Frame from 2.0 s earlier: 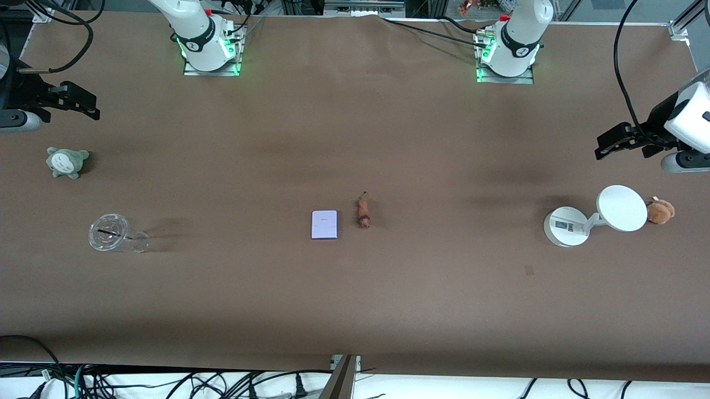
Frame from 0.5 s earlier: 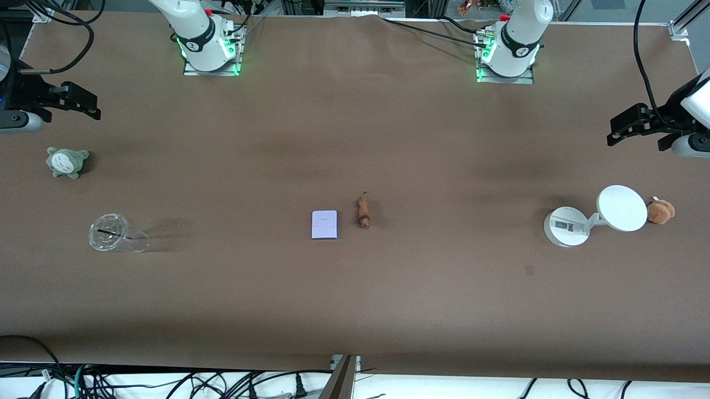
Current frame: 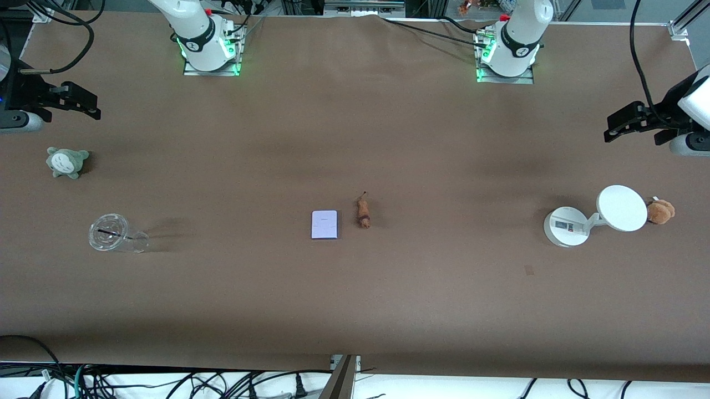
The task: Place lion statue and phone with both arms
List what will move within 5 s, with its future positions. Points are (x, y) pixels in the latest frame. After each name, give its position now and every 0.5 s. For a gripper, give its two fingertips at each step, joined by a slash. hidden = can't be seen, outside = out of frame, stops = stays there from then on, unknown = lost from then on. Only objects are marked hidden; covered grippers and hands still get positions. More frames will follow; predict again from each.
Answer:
robot's left gripper: (607, 138)/(654, 140) (562, 145)/(605, 139) (475, 181)/(510, 171) (391, 199)/(422, 188) (362, 213)/(390, 204) (353, 214)/(382, 206) (350, 218)/(378, 210) (352, 220)/(375, 214) (359, 222)/(370, 219) (385, 236)/(398, 234) (437, 236)/(450, 235)
robot's right gripper: (52, 118)/(97, 116) (52, 118)/(97, 116) (53, 118)/(98, 116) (56, 119)/(100, 116) (56, 118)/(100, 116) (57, 118)/(101, 116) (62, 120)/(106, 117) (65, 123)/(108, 120) (65, 123)/(108, 120) (69, 126)/(111, 123) (120, 163)/(160, 159)

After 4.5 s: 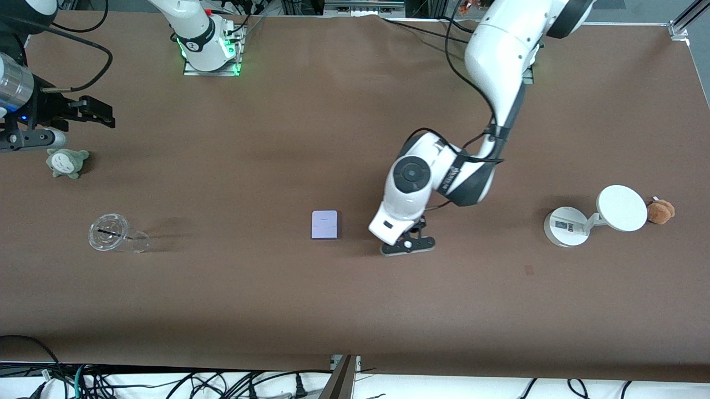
brown lion statue: hidden hidden hidden (494, 234) (508, 233) (516, 233) stops
lavender folded phone: (324, 224) (324, 224) (324, 224) (324, 224) (324, 224) (324, 224) (324, 224) (324, 224) (324, 224) (321, 224) (305, 226)
robot's left gripper: (389, 236)/(401, 235) (440, 235)/(453, 235) (480, 245)/(492, 245) (488, 238)/(500, 238) (508, 237)/(520, 237) (512, 239)/(524, 239) (516, 240)/(528, 241) (515, 240)/(527, 240) (513, 240)/(524, 240) (510, 239)/(524, 240) (504, 239)/(535, 240)
robot's right gripper: (70, 127)/(112, 124) (124, 167)/(164, 163) (198, 199)/(233, 199) (247, 223)/(279, 226) (285, 227)/(315, 233) (307, 235)/(336, 238) (307, 239)/(336, 237) (307, 240)/(336, 237) (307, 239)/(336, 236) (311, 238)/(336, 237) (297, 241)/(323, 241)

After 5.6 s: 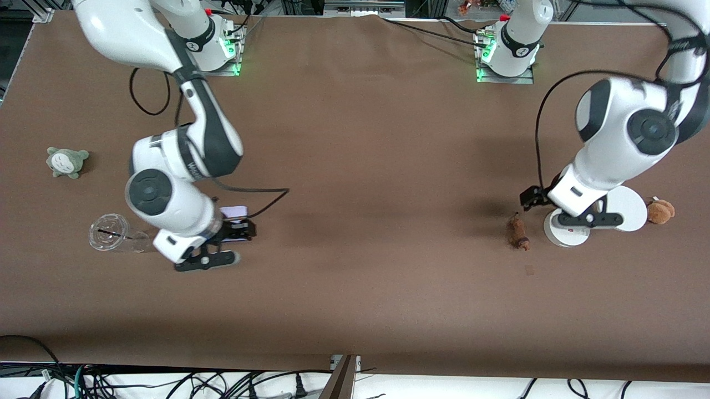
lavender folded phone: (233, 223) (191, 232) (187, 243) (184, 248) stops
robot's left gripper: (526, 207)/(562, 207) (562, 156)/(605, 154) (583, 125)/(631, 122) (613, 113)/(662, 107) (615, 115)/(664, 109) (618, 117)/(667, 111) (621, 133)/(670, 127) (625, 135)/(675, 129) (623, 139)/(672, 133) stops
robot's right gripper: (215, 242)/(245, 237) (180, 249)/(207, 244) (175, 259)/(201, 253) (173, 264)/(198, 258) (172, 265)/(198, 260) (164, 266)/(194, 259) (129, 226)/(166, 221) (91, 150)/(134, 145) (87, 123)/(130, 122) (86, 119)/(129, 120) (79, 117)/(122, 117)

